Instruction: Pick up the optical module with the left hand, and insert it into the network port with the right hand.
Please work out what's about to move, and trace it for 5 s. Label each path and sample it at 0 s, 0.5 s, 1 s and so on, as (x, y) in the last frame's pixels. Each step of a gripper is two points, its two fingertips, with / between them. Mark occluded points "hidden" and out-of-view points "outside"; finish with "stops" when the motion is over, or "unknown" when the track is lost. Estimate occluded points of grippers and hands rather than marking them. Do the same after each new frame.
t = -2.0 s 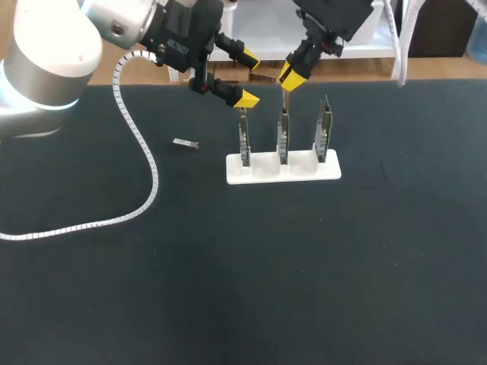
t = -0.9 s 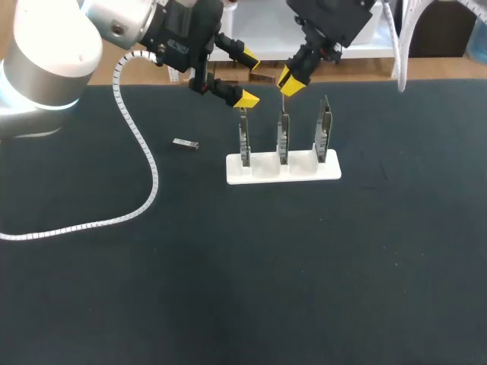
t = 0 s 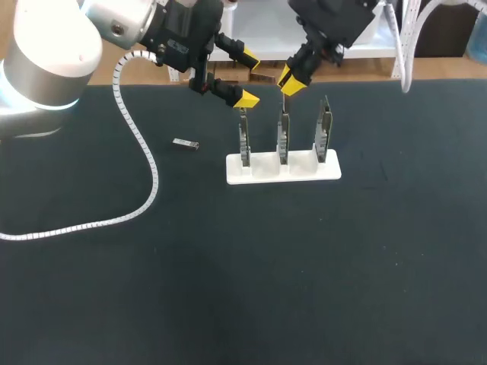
robot's right gripper: (285, 91)/(283, 87) (285, 95)/(282, 90) (286, 93)/(283, 88) (285, 93)/(283, 88) (285, 93)/(284, 88) (284, 97)/(282, 92) (285, 104)/(283, 99) (285, 108)/(281, 93) (291, 100)/(281, 68) (285, 87)/(282, 80) (283, 86)/(283, 86)

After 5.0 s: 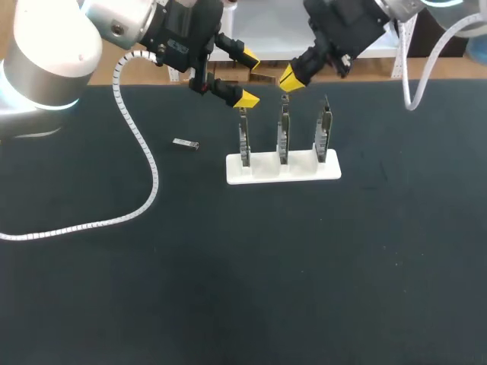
robot's right gripper: (283, 86)/(283, 86) (284, 96)/(284, 96) (283, 103)/(283, 103) (283, 105)/(283, 104) (283, 100)/(283, 100) (305, 86)/(303, 80) (344, 97)/(332, 68) (361, 104)/(347, 71) (379, 99)/(361, 68) (369, 97)/(352, 67) (368, 97)/(352, 67)

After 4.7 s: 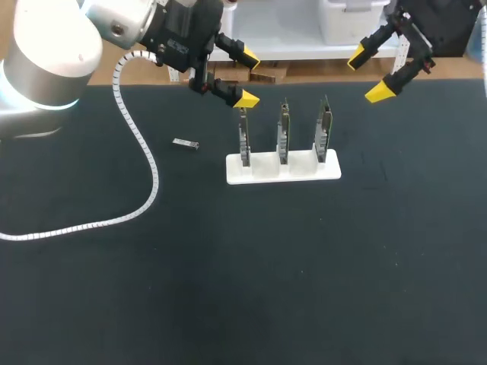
robot's left gripper: (256, 65)/(255, 100) (255, 65)/(254, 100) (214, 62)/(210, 97) (193, 74)/(186, 106) (194, 73)/(186, 103) (188, 68)/(175, 101) (185, 99)/(170, 127) (183, 108)/(168, 136) (181, 112)/(167, 141) (179, 110)/(165, 138) (186, 113)/(172, 140)

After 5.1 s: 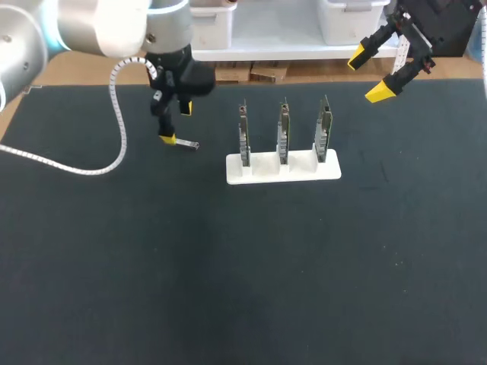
robot's left gripper: (186, 115)/(172, 141) (187, 128)/(173, 153) (187, 124)/(176, 149) (183, 128)/(173, 154) (182, 131)/(172, 156) (180, 129)/(171, 155) (184, 127)/(174, 152) (183, 128)/(173, 152) (184, 126)/(175, 151) (181, 128)/(172, 153) (180, 135)/(174, 151)

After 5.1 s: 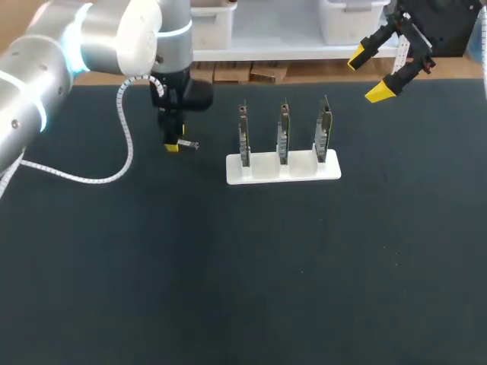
silver optical module: (186, 144) (187, 142) (197, 116) (193, 86) (189, 82) (189, 83) (188, 84) (194, 79) (211, 65) (237, 80) (257, 85)
robot's left gripper: (179, 137)/(174, 150) (176, 143)/(175, 146) (185, 119)/(185, 123) (183, 90)/(182, 93) (178, 86)/(176, 90) (176, 88)/(175, 93) (175, 89)/(175, 94) (190, 84)/(189, 89) (201, 75)/(201, 81) (230, 96)/(230, 102) (252, 96)/(252, 102)

